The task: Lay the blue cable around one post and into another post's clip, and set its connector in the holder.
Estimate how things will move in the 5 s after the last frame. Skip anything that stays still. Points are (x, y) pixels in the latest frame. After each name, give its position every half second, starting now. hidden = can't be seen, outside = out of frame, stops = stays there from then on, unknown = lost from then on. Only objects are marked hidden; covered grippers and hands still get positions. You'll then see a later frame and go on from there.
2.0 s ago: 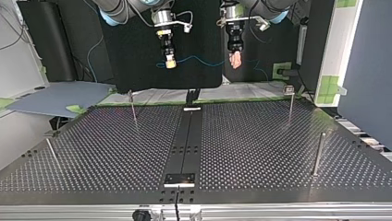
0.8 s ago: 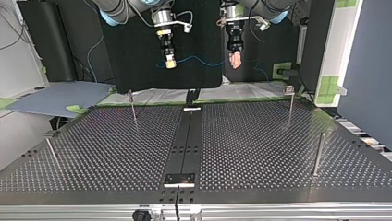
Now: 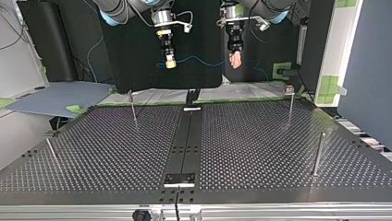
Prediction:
blue cable: (216, 65) (216, 65) (216, 65) (215, 64) (215, 63) (215, 62) (215, 61) (214, 60) (213, 59) (211, 75) (211, 89)
robot's left gripper: (236, 60) (236, 60) (236, 60) (236, 60) (233, 58) (233, 58) (233, 58) (237, 53) (243, 53) (241, 70) (252, 89)
robot's right gripper: (171, 64) (171, 64) (171, 64) (171, 64) (172, 59) (172, 59) (172, 59) (170, 62) (166, 73) (162, 90) (156, 101)

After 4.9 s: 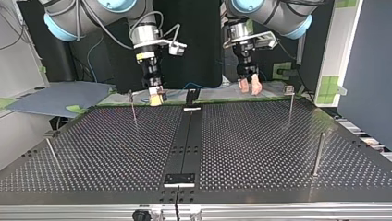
blue cable: (210, 87) (216, 97) (225, 105) (245, 110) (262, 119) (275, 127) (281, 131) (281, 131) (281, 132) (272, 141) (262, 139)
robot's left gripper: (250, 85) (273, 106) (303, 120) (351, 120) (360, 131) (366, 149) (371, 151) (390, 155) (375, 159) (364, 154) (344, 147)
robot's right gripper: (158, 99) (148, 105) (147, 109) (153, 112) (167, 123) (187, 130) (210, 137) (210, 140) (201, 143) (175, 146) (147, 137)

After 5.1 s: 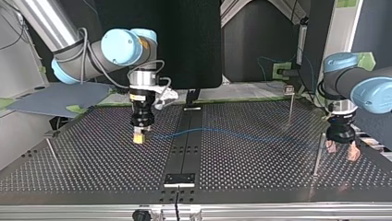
blue cable: (260, 138) (253, 139) (245, 140) (241, 136) (238, 127) (236, 117) (237, 116) (238, 117) stops
robot's left gripper: (341, 147) (335, 148) (334, 147) (334, 148) (334, 148) (332, 148) (332, 148) (332, 148) (329, 147) (325, 147) (321, 146)
robot's right gripper: (142, 136) (116, 131) (101, 124) (95, 107) (89, 85) (86, 64) (97, 65) (91, 82) (89, 87) (94, 89) (95, 90)

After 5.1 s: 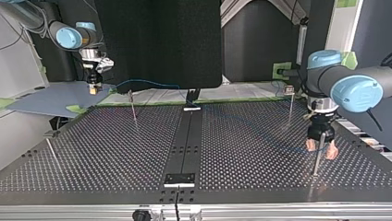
blue cable: (239, 119) (241, 120) (242, 121) (244, 121) (246, 120) (251, 112) (250, 119) (249, 119) (248, 121) (247, 125) (247, 126)
robot's left gripper: (321, 146) (324, 138) (331, 138) (341, 141) (348, 141) (357, 144) (351, 154) (346, 161) (338, 156) (335, 149) (329, 150)
robot's right gripper: (96, 90) (97, 89) (98, 89) (98, 89) (99, 89) (100, 90) (101, 90) (103, 90) stops

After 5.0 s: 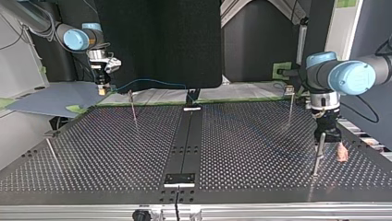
robot's left gripper: (329, 150) (337, 143) (330, 136) (328, 133) (330, 132) (327, 124) (341, 113) (348, 117) (340, 124) (353, 129) (346, 125)

